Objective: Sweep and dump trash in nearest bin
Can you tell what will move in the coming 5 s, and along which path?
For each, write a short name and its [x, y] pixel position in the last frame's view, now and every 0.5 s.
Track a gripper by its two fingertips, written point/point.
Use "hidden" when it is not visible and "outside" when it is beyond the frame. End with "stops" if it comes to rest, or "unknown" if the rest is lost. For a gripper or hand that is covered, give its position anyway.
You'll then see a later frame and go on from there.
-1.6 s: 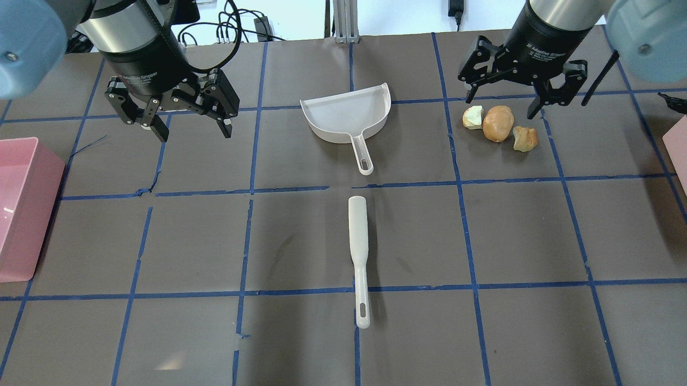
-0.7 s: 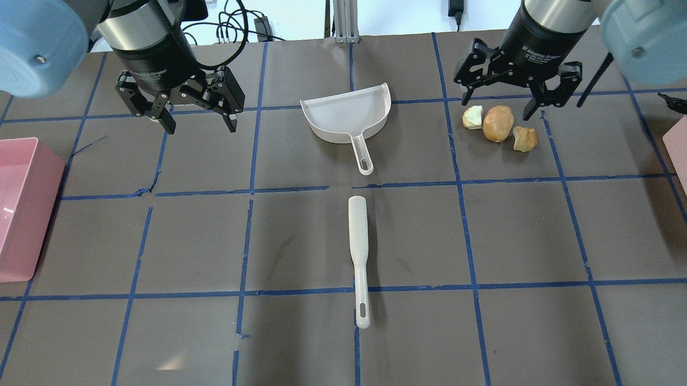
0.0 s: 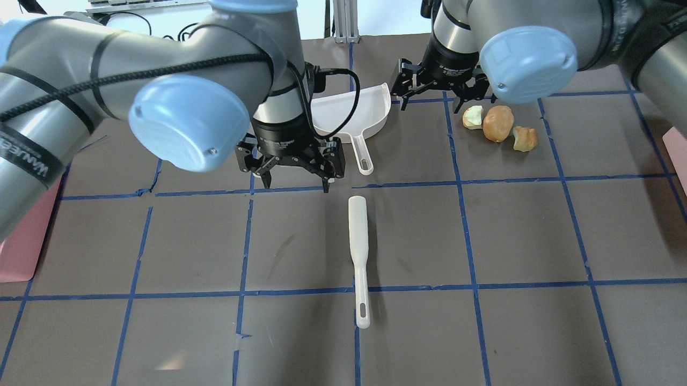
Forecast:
white dustpan: [349, 119] [349, 119] [349, 119] [349, 119] [349, 119] [349, 119] [349, 119] [349, 119] [352, 117] [363, 114] [427, 112]
white hand brush: [360, 258] [360, 258] [360, 258] [360, 258] [360, 258] [360, 257] [349, 247] [322, 227] [310, 175] [302, 116] [274, 102]
robot's left gripper: [271, 186]/[324, 189] [317, 253]/[364, 256] [342, 281]/[384, 286] [342, 289]/[381, 294] [354, 293]/[366, 295] [356, 291]/[365, 293] [349, 288]/[358, 289] [320, 272]/[330, 272] [300, 214]/[310, 212] [300, 154]/[310, 152] [266, 134]/[276, 132]
robot's right gripper: [405, 107]/[452, 110] [398, 106]/[442, 108] [402, 107]/[447, 112] [389, 119]/[433, 123] [350, 142]/[389, 140] [341, 150]/[378, 147] [342, 153]/[376, 150] [348, 156]/[372, 154] [353, 154]/[369, 153] [379, 128]/[393, 127] [456, 104]/[472, 102]

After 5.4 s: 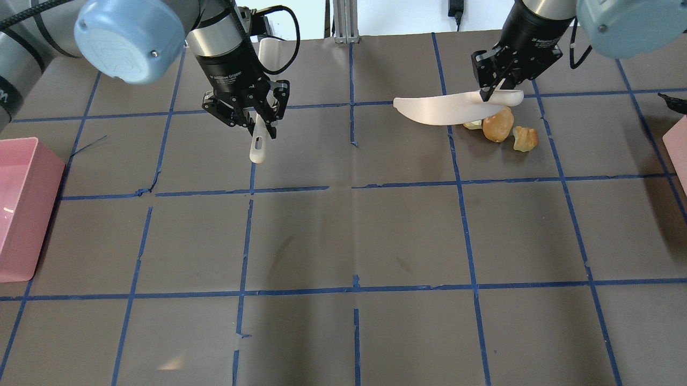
white dustpan: [453, 108] [456, 103] [480, 86] [548, 73] [589, 82] [609, 100] [616, 123] [608, 144] [603, 152] stops
white hand brush: [264, 99] [265, 99] [270, 100] [279, 102] [301, 106] [331, 113] [351, 119] [364, 123] [380, 130] [389, 134] [406, 136]
robot's left gripper: [260, 137]/[271, 135] [263, 137]/[273, 135] [267, 138]/[277, 136] [273, 139]/[284, 137] [307, 142]/[317, 141] [337, 151]/[347, 151] [353, 157]/[363, 156] [362, 157]/[372, 156] [377, 163]/[386, 163] [384, 164]/[393, 164] [396, 168]/[405, 168]
robot's right gripper: [484, 98]/[500, 96] [486, 93]/[503, 89] [513, 79]/[530, 75] [594, 68]/[610, 61] [676, 81]/outside outside outside outside outside stops

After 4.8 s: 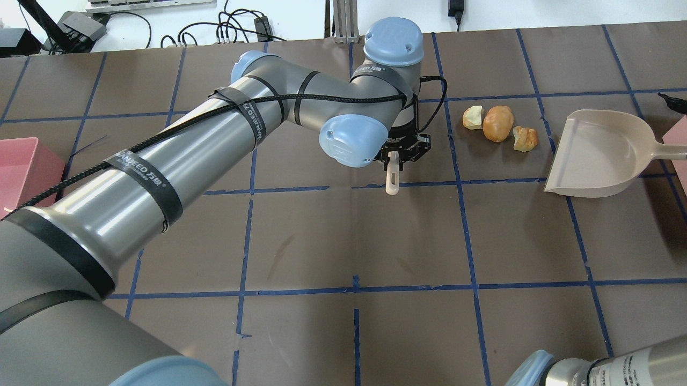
white dustpan: [605, 152] [601, 156] [594, 158] [588, 159] stops
white hand brush: [394, 136] [433, 136] [461, 138] [466, 134] [470, 132] [467, 134] [468, 143] [474, 147] [532, 171] [567, 187] [574, 190]
pale bread chunk: [472, 117] hidden hidden hidden hidden hidden hidden hidden [551, 137] [557, 143] hidden
brown oval bread roll: [498, 123] [498, 123] [499, 123] hidden hidden hidden hidden hidden [575, 118] [581, 129] [580, 129]
robot's left gripper: [392, 167]/[401, 168] [422, 168]/[430, 169] [451, 172]/[459, 172] [452, 163]/[460, 163] [458, 162]/[466, 163] [452, 163]/[460, 164] [452, 170]/[460, 172] [479, 183]/[487, 185] [517, 201]/[526, 204] [540, 216]/[549, 220] [548, 219]/[557, 224]
robot's right gripper: outside [685, 162]/[686, 150] [677, 163]/[678, 151] [670, 164]/[671, 153] [662, 168]/[662, 157] stops

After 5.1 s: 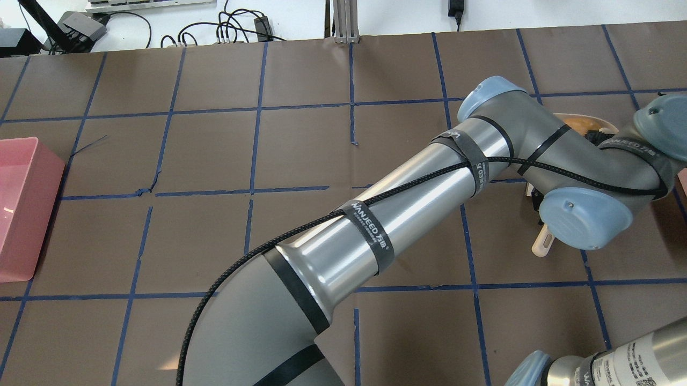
white dustpan: [584, 157] [581, 151] [578, 145] [576, 142] [586, 135] [608, 123] [630, 112] [661, 112] hidden hidden hidden
white hand brush: [575, 191] [517, 195] [414, 230] [379, 245] [367, 250] [365, 248] stops
pale bread chunk: hidden hidden [551, 134] [550, 132] [562, 125] [586, 112] [610, 99] [651, 98] hidden hidden hidden
brown oval bread roll: [580, 129] hidden [574, 116] [574, 114] [587, 107] [614, 95] [640, 83] hidden hidden hidden hidden
golden bread chunk: hidden hidden [584, 142] [584, 140] [597, 133] [623, 123] [649, 112] hidden hidden hidden hidden
robot's left gripper: [541, 221]/[551, 226] [462, 230]/[471, 234] [395, 264]/[405, 265] [371, 285]/[380, 285] [358, 280]/[368, 279] [359, 280]/[368, 279] [358, 280]/[368, 278] [356, 279]/[368, 278] [348, 270]/[379, 268] [337, 241]/[379, 240] [311, 187]/[357, 183]
robot's right gripper: [660, 164]/[661, 152] [657, 155]/[657, 144] [654, 150]/[655, 138] [652, 146]/[654, 134] [655, 145]/[656, 133] [666, 142]/[668, 130] outside outside outside outside outside

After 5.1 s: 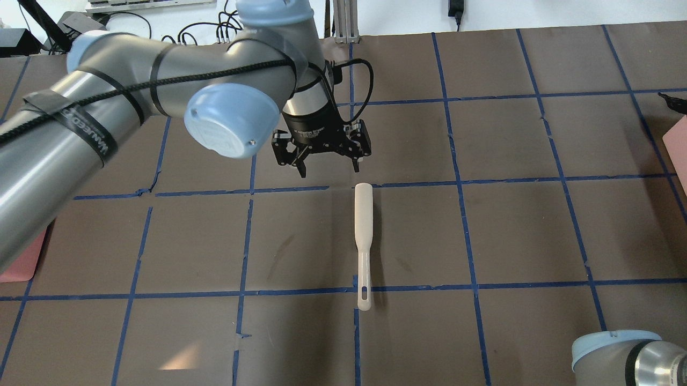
white dustpan: hidden hidden hidden hidden hidden hidden hidden hidden hidden [619, 92] [516, 89]
robot's left gripper: [306, 173]/[354, 168] [270, 128]/[322, 118] [234, 136]/[287, 131] [225, 136]/[279, 131] [212, 132]/[266, 128] [206, 127]/[260, 123] [203, 126]/[258, 121] [201, 125]/[256, 120] [199, 123]/[254, 117] [201, 121]/[255, 116] [193, 120]/[248, 116]
robot's right gripper: outside outside outside outside outside outside outside outside outside outside [556, 68]/[569, 67]

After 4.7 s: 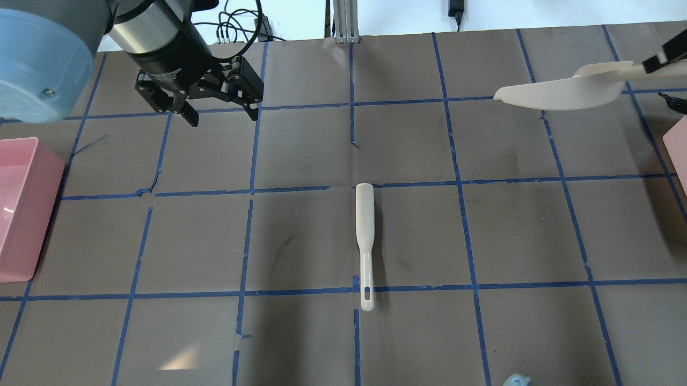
white dustpan: [580, 88] [468, 91] [381, 100] [353, 107] [344, 107] [342, 108] [345, 114] stops
robot's left gripper: [200, 121]/[254, 116] [188, 119]/[244, 115] [185, 117]/[241, 115] stops
robot's right gripper: [649, 66]/[662, 64] [495, 69]/[509, 68] [396, 86]/[411, 85] [359, 100]/[374, 98] [354, 97]/[368, 94] [352, 100]/[366, 98] [350, 100]/[367, 97] [345, 98]/[374, 93] [378, 82]/[419, 77] [473, 57]/[517, 57] [587, 69]/[637, 73]

